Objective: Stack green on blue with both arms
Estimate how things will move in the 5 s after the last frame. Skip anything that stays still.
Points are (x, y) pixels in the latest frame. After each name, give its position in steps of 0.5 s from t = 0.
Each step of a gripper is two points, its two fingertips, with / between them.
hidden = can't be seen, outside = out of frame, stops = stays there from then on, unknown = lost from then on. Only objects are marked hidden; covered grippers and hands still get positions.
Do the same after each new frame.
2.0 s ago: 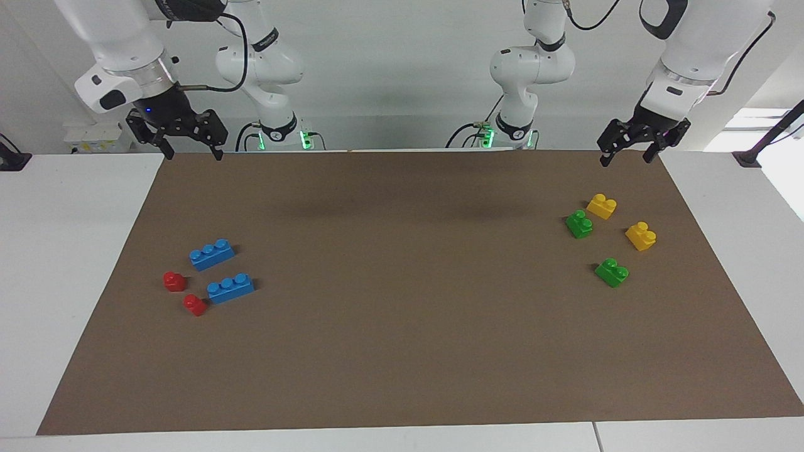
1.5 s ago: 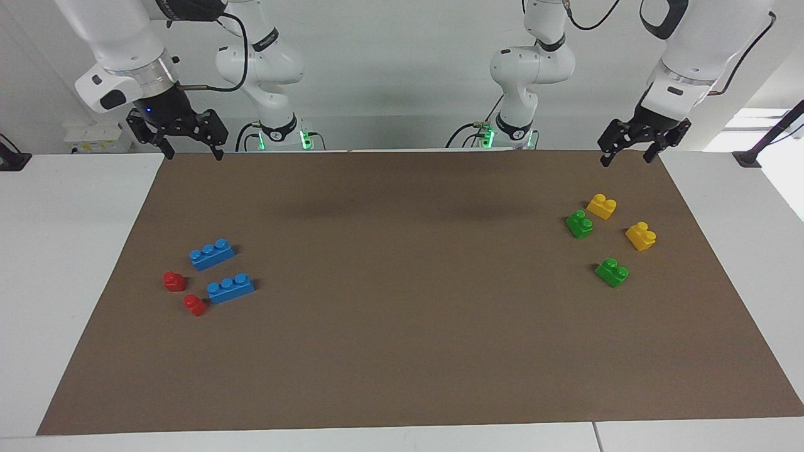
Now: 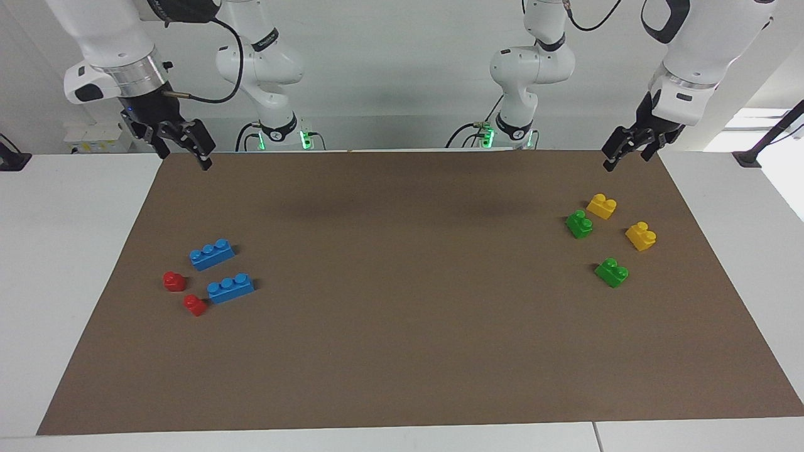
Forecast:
robot's left gripper: (611, 167)/(646, 158) (610, 181)/(637, 167) (607, 202)/(632, 187) (611, 225)/(633, 208) (614, 250)/(633, 232) (619, 265)/(637, 247) (617, 284)/(633, 263) (617, 289)/(631, 268) (614, 292)/(626, 272) (614, 291)/(624, 275) (615, 289)/(622, 279)
robot's right gripper: (167, 156)/(205, 168) (181, 177)/(198, 200) (191, 220)/(197, 251) (196, 251)/(200, 285) (198, 264)/(201, 298) (207, 271)/(209, 304) (215, 277)/(217, 309) (220, 280)/(222, 311) (219, 284)/(221, 312) (218, 286)/(219, 310) (221, 293)/(222, 305)

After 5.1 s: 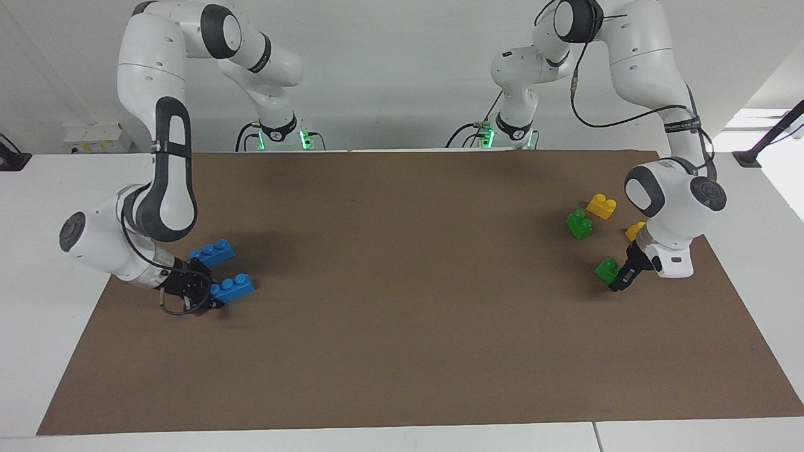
long blue brick: (231, 289) (234, 291) (253, 292) (323, 273) (411, 264) stops
green brick: (611, 272) (611, 274) (611, 272) (618, 253) (586, 221) (551, 220) (509, 216) (461, 225) (429, 233) (412, 240) (411, 243)
robot's left gripper: (616, 288)/(622, 279) (617, 289)/(622, 281) (622, 284)/(627, 276) (623, 255)/(627, 245) (601, 236)/(600, 225) (552, 232)/(549, 221) (502, 229)/(499, 218) (461, 238)/(457, 227) (437, 243)/(434, 233) (422, 250)/(419, 240) (422, 254)/(419, 244)
robot's right gripper: (221, 294)/(222, 305) (223, 296)/(224, 307) (270, 290)/(271, 302) (350, 267)/(350, 279) (399, 263)/(399, 274) stops

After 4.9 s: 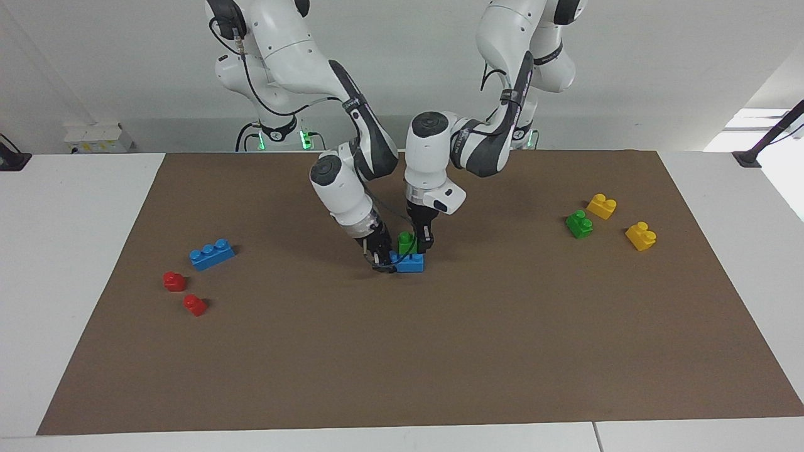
robot's left gripper: (422, 253)/(419, 244) (422, 257)/(419, 247) (422, 259)/(419, 250) (422, 263)/(419, 254) (428, 270)/(423, 246) (445, 270)/(446, 245) (454, 272)/(463, 247) (469, 275)/(485, 251) (494, 270)/(514, 249) (543, 250)/(567, 232) (584, 223)/(616, 212)
robot's right gripper: (394, 262)/(394, 272) (394, 262)/(394, 272) (394, 262)/(394, 273) (394, 262)/(394, 273) (393, 263)/(392, 273) (387, 259)/(385, 281) (376, 262)/(373, 286) (329, 255)/(330, 283) (267, 242)/(288, 262) (233, 210)/(270, 217) (186, 164)/(231, 166)

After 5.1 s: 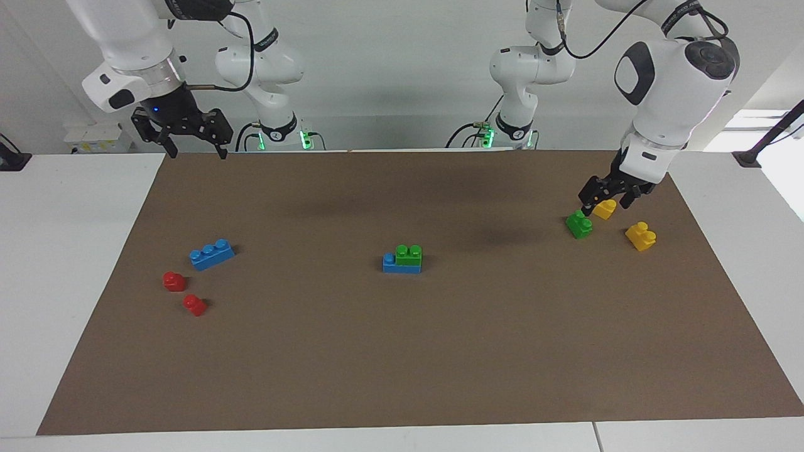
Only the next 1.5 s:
robot's left gripper: (589, 213)/(623, 206) (605, 176)/(643, 172) (603, 169)/(642, 166) (602, 169)/(641, 166)

